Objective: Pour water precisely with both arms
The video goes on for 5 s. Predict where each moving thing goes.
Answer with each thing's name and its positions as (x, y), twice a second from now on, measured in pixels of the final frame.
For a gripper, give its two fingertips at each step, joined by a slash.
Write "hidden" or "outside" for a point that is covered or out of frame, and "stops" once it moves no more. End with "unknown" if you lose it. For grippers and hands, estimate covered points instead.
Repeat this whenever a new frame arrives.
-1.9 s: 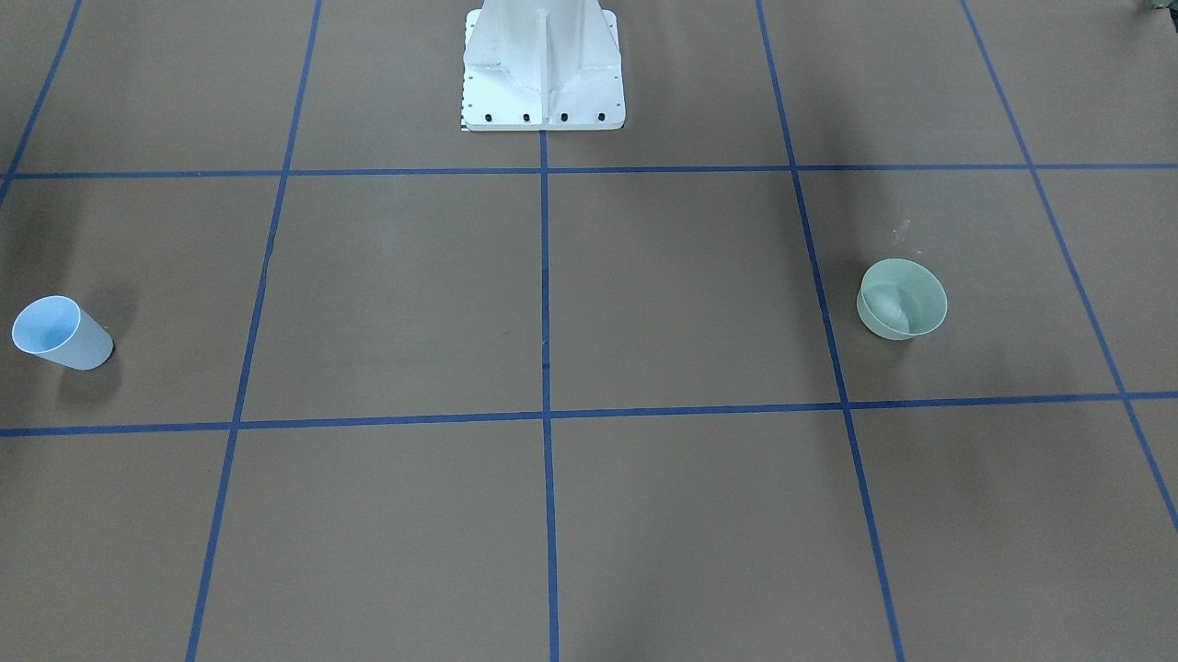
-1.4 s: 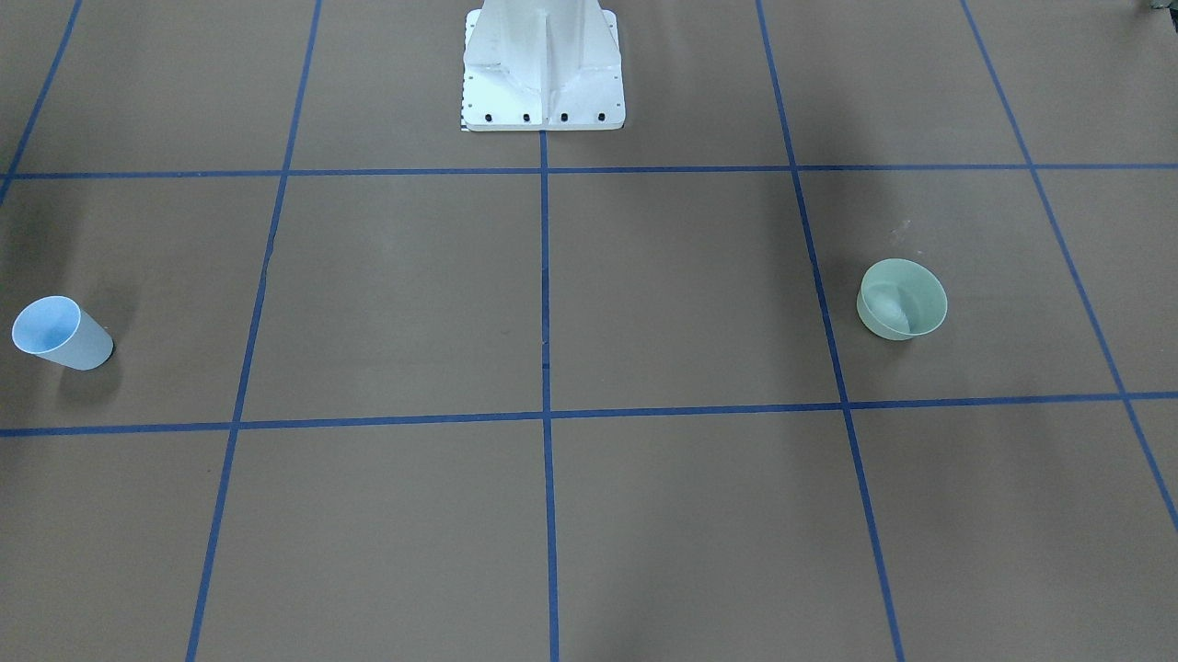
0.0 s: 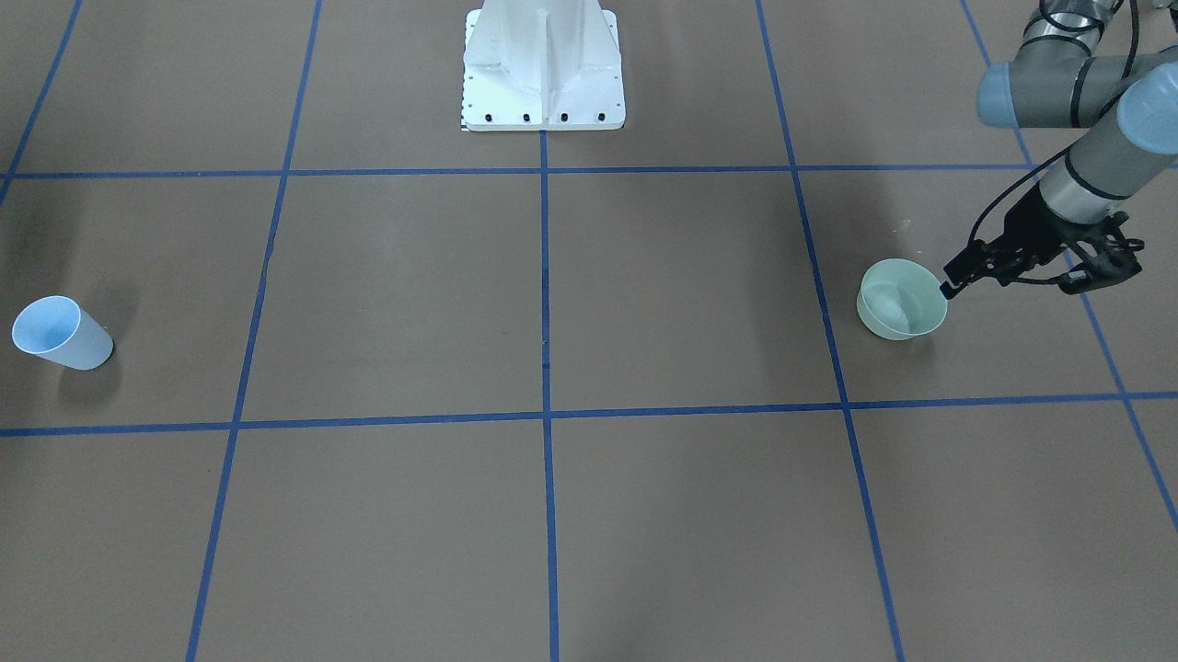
pale green bowl: (902, 300) (902, 300) (885, 301) (856, 296) (780, 302) (665, 333) (561, 369) (554, 370) stops
robot's left gripper: (995, 283)/(944, 293) (954, 297)/(902, 307) (921, 295)/(894, 301) (893, 284)/(892, 285) (834, 285)/(832, 285) (661, 310)/(659, 311) (597, 346)/(595, 347) (587, 344)/(586, 345) (594, 337)/(568, 352) (616, 327)/(558, 357) (633, 315)/(574, 346)

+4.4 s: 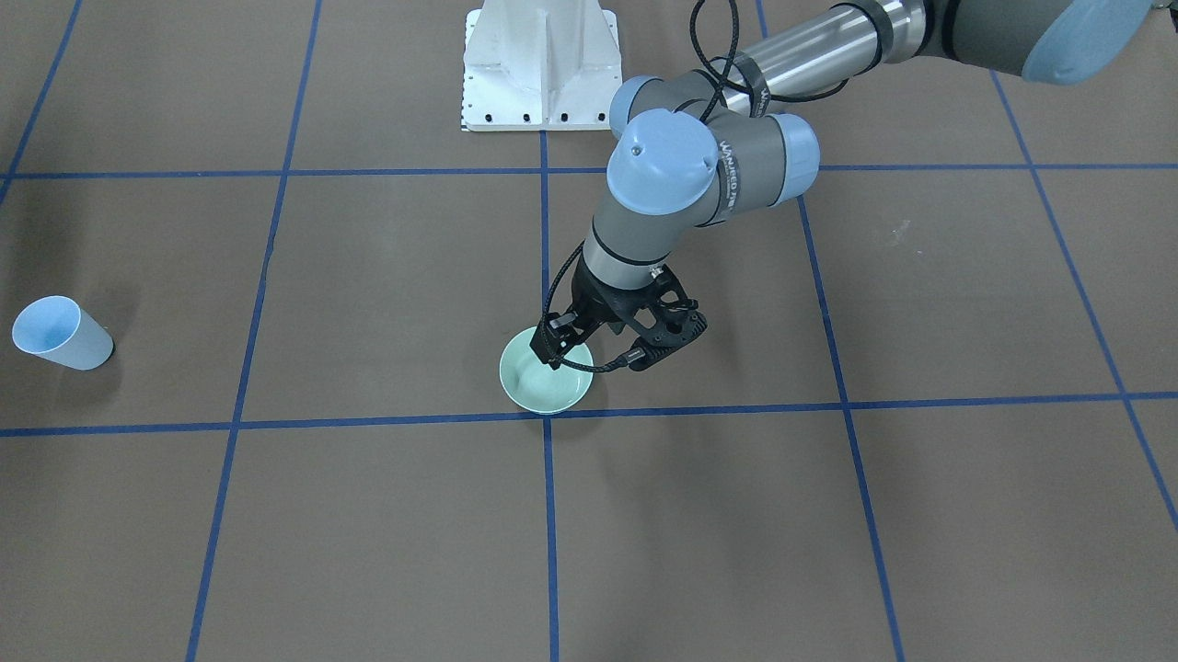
robot's left gripper: (612, 328)/(555, 358) (628, 318)/(569, 349) (686, 286)/(627, 320) (813, 237)/(750, 263) (832, 236)/(770, 262) stops
robot's right gripper: outside outside outside outside (32, 203)/outside (71, 222)/outside (89, 248)/(17, 230) (102, 273)/(32, 256) (102, 288)/(32, 274) (107, 303)/(38, 290) (116, 312)/(46, 300)

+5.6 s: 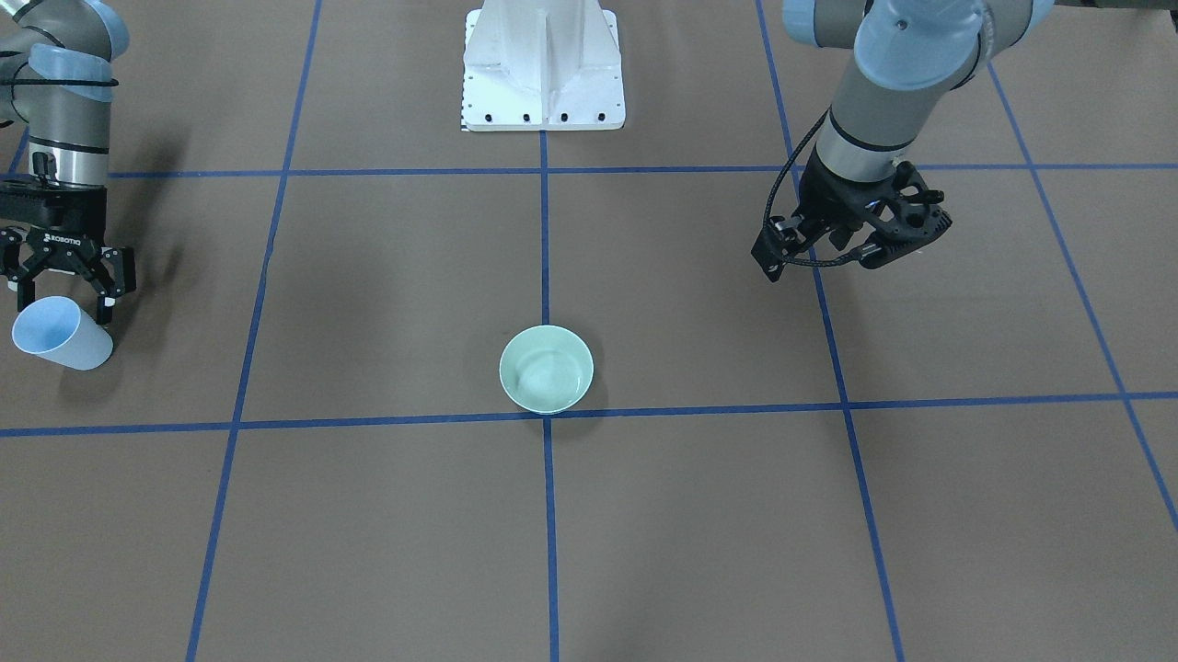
light blue cup: (63, 333) (57, 338) (52, 343) (47, 348) (56, 367) (70, 392) (179, 383) (374, 341) (468, 322) (493, 321) (504, 323)
robot's left gripper: (834, 246)/(773, 273) (833, 246)/(772, 273) (833, 246)/(773, 273) (832, 246)/(772, 273) (828, 244)/(767, 272) (825, 241)/(765, 269) (829, 245)/(767, 269) (891, 257)/(823, 274) (967, 268)/(895, 280) (979, 269)/(908, 281) (983, 268)/(911, 281)
robot's right gripper: (102, 323)/(30, 311) (94, 342)/(20, 331) (93, 352)/(19, 340) (85, 364)/(11, 351) (50, 390)/outside (62, 409)/outside (219, 405)/(149, 429) (432, 342)/(378, 373) (521, 319)/(475, 349) (513, 310)/(473, 340) (530, 324)/(493, 354)

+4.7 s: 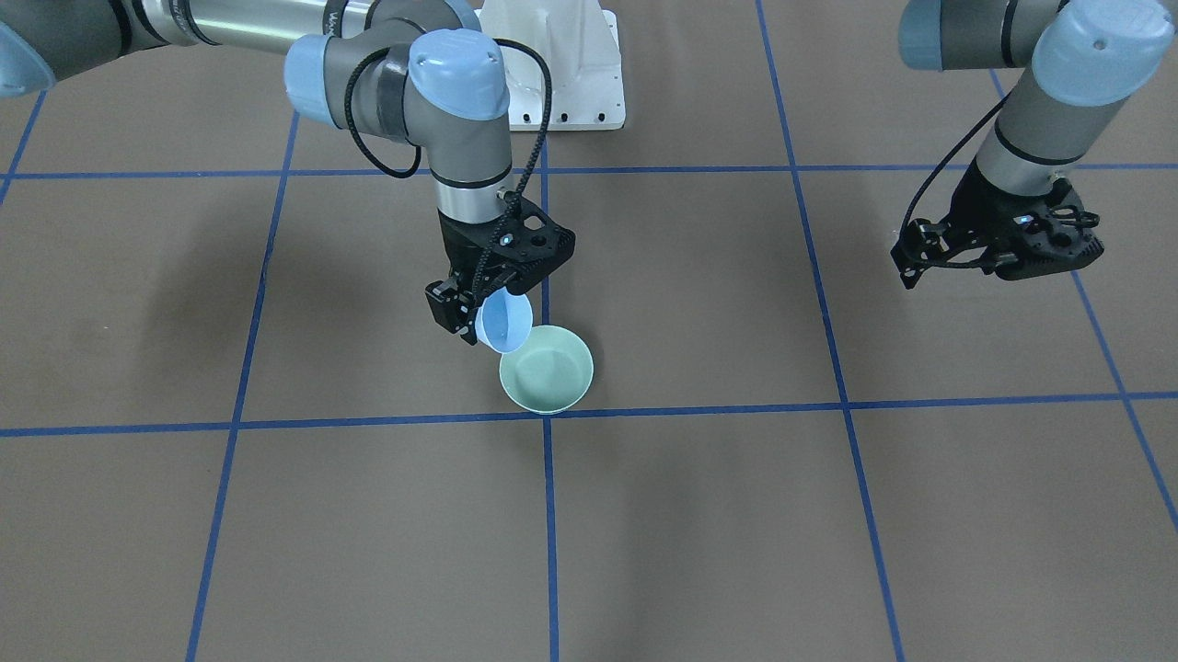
light blue cup: (501, 320) (506, 325) (511, 330) (507, 324) (502, 315) (501, 310) (507, 311) (455, 304) (325, 284) (195, 264) (144, 266)
robot's right gripper: (510, 309)/(472, 339) (533, 332)/(496, 361) (523, 330)/(488, 357) (516, 314)/(486, 339) (503, 310)/(476, 333) (511, 310)/(485, 333) (526, 322)/(495, 345) (506, 289)/(457, 308) (416, 265)/(347, 269) (240, 296)/(175, 276) (167, 289)/(113, 266)

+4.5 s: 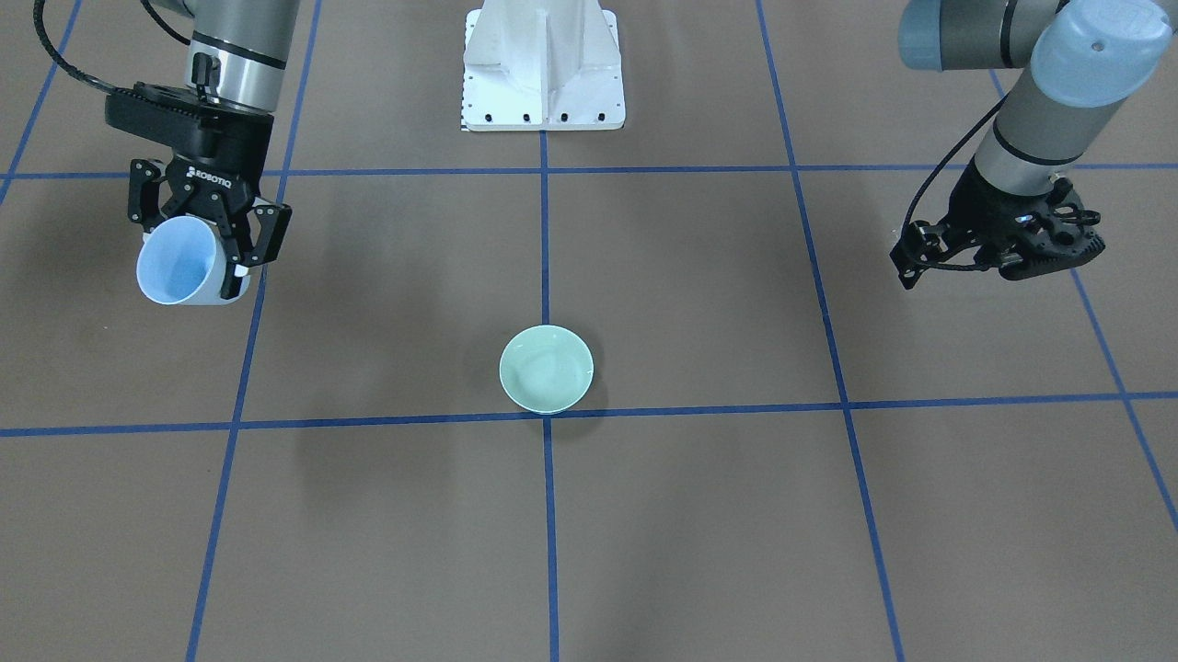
light blue cup: (190, 263) (141, 266) (102, 274) (86, 287) (100, 285) (109, 285) (115, 286) stops
robot's left gripper: (976, 266)/(907, 281) (975, 266)/(906, 281) (973, 265)/(904, 281) (971, 265)/(902, 281) (971, 266)/(903, 282) (971, 267)/(903, 284) (971, 268)/(903, 285) (971, 268)/(903, 285) (970, 268)/(902, 285) (970, 268)/(902, 285) (948, 274)/(880, 291)
robot's right gripper: (235, 296)/(170, 275) (164, 288)/(111, 265) (124, 306)/(76, 289) (107, 313)/(56, 297) (124, 311)/(71, 297) (135, 308)/(83, 295) (136, 308)/(85, 296) (146, 306)/(81, 290) (147, 304)/(78, 287) (141, 296)/(70, 280) (146, 275)/(67, 259)

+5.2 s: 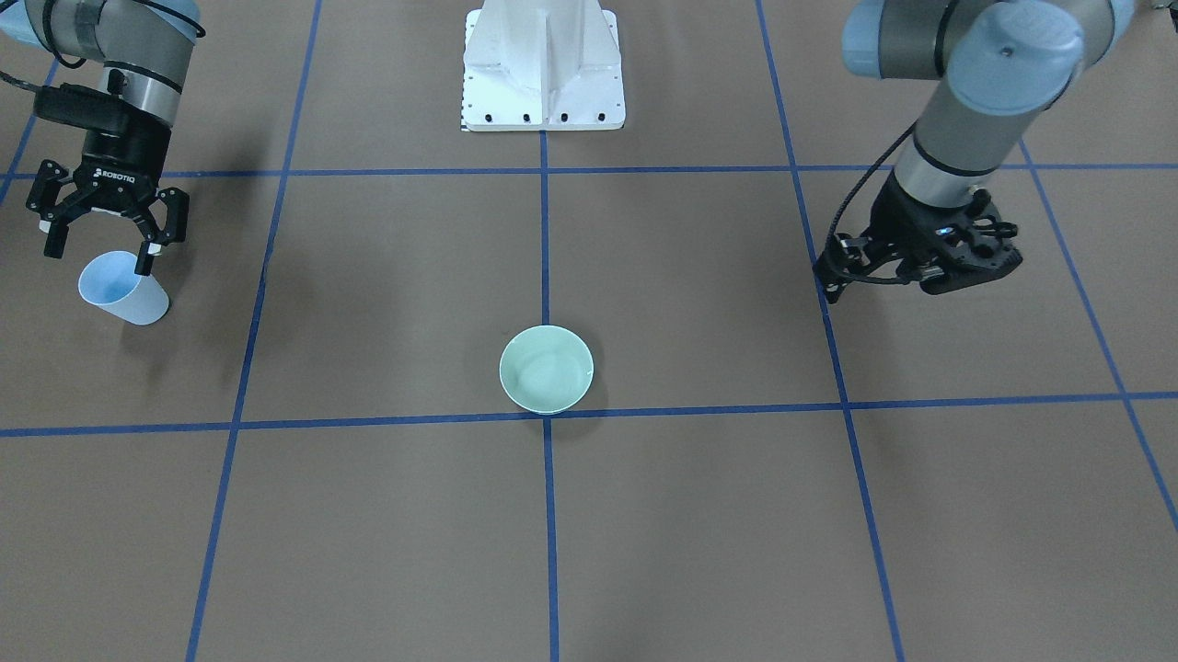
pale green bowl: (547, 370) (547, 370) (547, 370) (547, 370) (547, 370) (547, 370) (543, 374) (626, 340) (749, 289) (863, 250) (949, 247)
robot's left gripper: (898, 280)/(831, 295) (769, 303)/(707, 315) (662, 315)/(599, 329) (618, 342)/(556, 357) (611, 343)/(551, 356) (601, 343)/(553, 353) (583, 360)/(581, 361) (602, 349)/(601, 349) (771, 272)/(769, 272) (906, 244)/(905, 244) (989, 239)/(987, 239)
robot's right gripper: (137, 276)/(55, 259) (94, 320)/outside (26, 410)/outside outside outside outside outside outside outside outside outside

